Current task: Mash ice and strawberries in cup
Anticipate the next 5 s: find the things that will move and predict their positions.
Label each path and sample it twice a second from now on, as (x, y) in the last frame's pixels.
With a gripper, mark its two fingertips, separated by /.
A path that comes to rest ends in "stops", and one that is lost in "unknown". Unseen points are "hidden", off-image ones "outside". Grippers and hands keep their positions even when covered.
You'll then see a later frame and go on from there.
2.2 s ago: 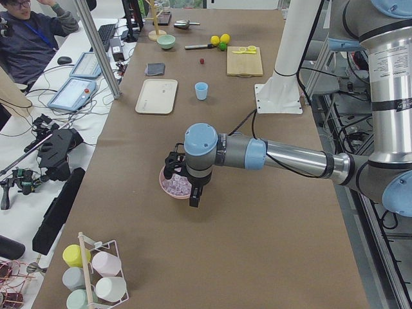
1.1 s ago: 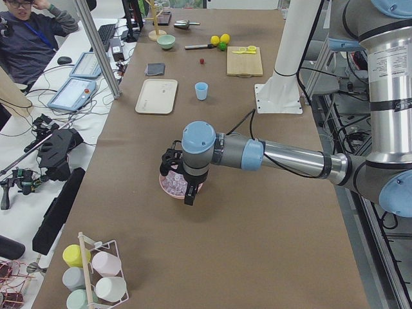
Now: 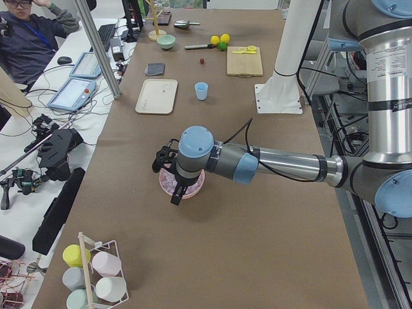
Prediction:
robot's left gripper: (177, 201)/(187, 180) (173, 197)/(184, 176) (161, 185)/(174, 166) (165, 179)/(173, 159) (173, 178)/(173, 160) (181, 172)/(184, 153) (195, 185)/(200, 167) (197, 188)/(201, 172) (195, 184)/(198, 171) stops
robot's right gripper: (209, 3)/outside (208, 4)/outside (204, 4)/outside (201, 12)/(201, 8) (201, 17)/(201, 12) stops

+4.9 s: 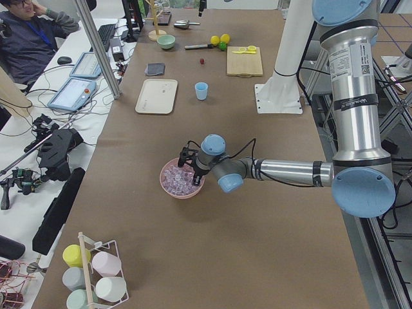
robot's left gripper: (194, 183)/(197, 174) (194, 178)/(196, 173) (182, 166)/(184, 161) (163, 129)/(164, 124) (170, 102)/(170, 97) (185, 87)/(185, 83) (199, 83)/(198, 79) (198, 83)/(198, 79) (197, 85)/(196, 81) (197, 86)/(197, 81) (201, 91)/(200, 77)

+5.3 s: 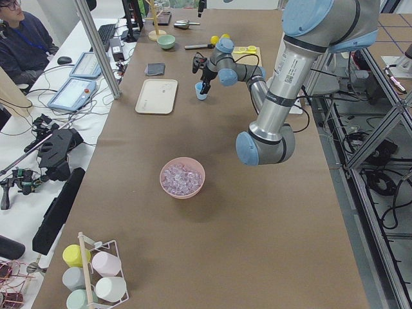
robot's left gripper: (201, 94)/(202, 82) (191, 112)/(195, 100) (181, 135)/(188, 123) (181, 173)/(189, 159) (185, 184)/(192, 168) (189, 186)/(196, 171) (192, 188)/(198, 173) (193, 190)/(200, 175) (193, 188)/(198, 176) (192, 185)/(195, 178) (192, 183)/(195, 176)

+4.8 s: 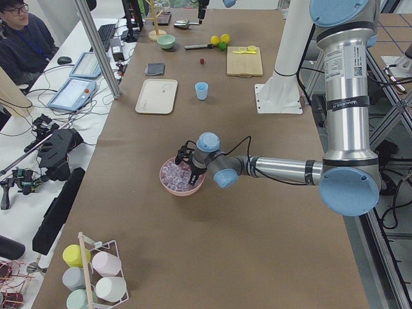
clear ice cube: (191, 182) (190, 178) (190, 174) (187, 155) (183, 131) (179, 108) (186, 96) (196, 88) hidden hidden hidden
robot's left gripper: (192, 184)/(195, 176) (192, 181)/(196, 174) (192, 177)/(195, 169) (179, 166)/(183, 158) (169, 142)/(171, 134) (176, 112)/(176, 104) (188, 92)/(187, 85) (197, 87)/(196, 79) (201, 85)/(201, 78) (203, 88)/(201, 77) (204, 89)/(203, 74)

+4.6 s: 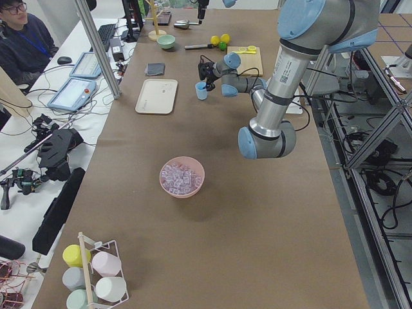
robot's left gripper: (203, 89)/(202, 75) (205, 91)/(204, 77) (199, 104)/(201, 92) (186, 136)/(192, 123) (181, 199)/(190, 180) (183, 218)/(193, 196) stops
robot's right gripper: (201, 25)/(200, 20) (199, 25)/(198, 20) (195, 32)/(195, 28) (195, 51)/(196, 45) (198, 60)/(200, 54) (200, 66)/(201, 59) (200, 64)/(200, 57) (201, 63)/(201, 56) (203, 65)/(203, 58) (203, 65)/(203, 61) (201, 65)/(201, 62)

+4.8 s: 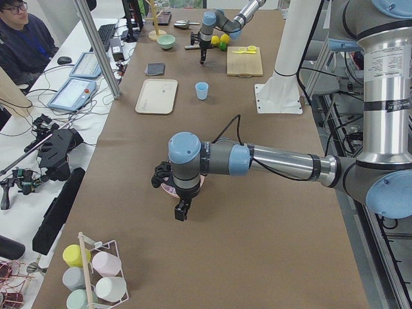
red strawberry: (202, 61) (199, 66) (197, 71) (197, 75) (198, 79) hidden hidden hidden hidden hidden hidden
robot's left gripper: (184, 218)/(194, 197) (184, 218)/(194, 197) (185, 218)/(195, 197) (187, 221)/(196, 199) (188, 225)/(197, 203) (188, 225)/(197, 203) (188, 225)/(197, 203) (192, 227)/(200, 205) (191, 226)/(200, 204) (189, 225)/(198, 203) (187, 224)/(197, 202)
robot's right gripper: (203, 65)/(203, 62) (198, 66)/(197, 63) (197, 73)/(197, 70) (198, 82)/(198, 80) (199, 84)/(199, 81) (202, 85)/(202, 81) (204, 82)/(204, 73) (196, 64)/(194, 56) (190, 46)/(189, 39) (189, 39)/(187, 32) (190, 44)/(189, 37)

